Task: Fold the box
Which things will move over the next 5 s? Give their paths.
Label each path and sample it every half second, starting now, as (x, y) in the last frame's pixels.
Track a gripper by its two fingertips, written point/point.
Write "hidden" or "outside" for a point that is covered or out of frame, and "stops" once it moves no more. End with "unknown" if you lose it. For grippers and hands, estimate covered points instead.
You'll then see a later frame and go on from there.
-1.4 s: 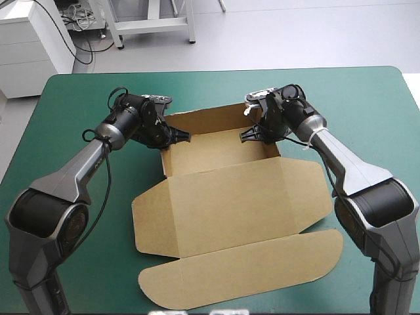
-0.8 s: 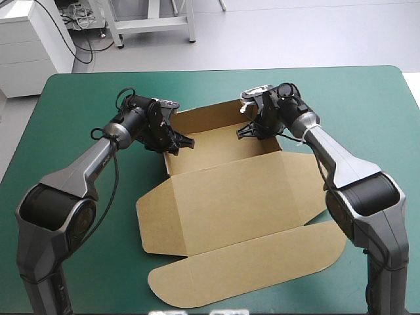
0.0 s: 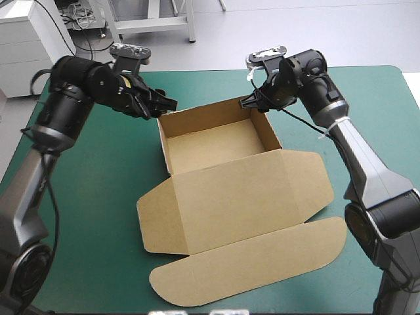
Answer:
brown cardboard box: (236, 201) (236, 201) (237, 200) (271, 186) (305, 172) (338, 158) (360, 160) (367, 161) stops
left gripper: (147, 119)/(163, 112) (118, 128)/(119, 100) (97, 261)/(98, 213) (100, 279)/(96, 228) (103, 298)/(95, 243) (105, 314)/(94, 257) stops
right gripper: (257, 110)/(271, 107) (270, 100)/(284, 96) (267, 109)/(282, 107) (310, 111)/(321, 110) (352, 113)/(361, 113) (393, 116)/(399, 116) (413, 126)/(415, 128) outside outside outside outside

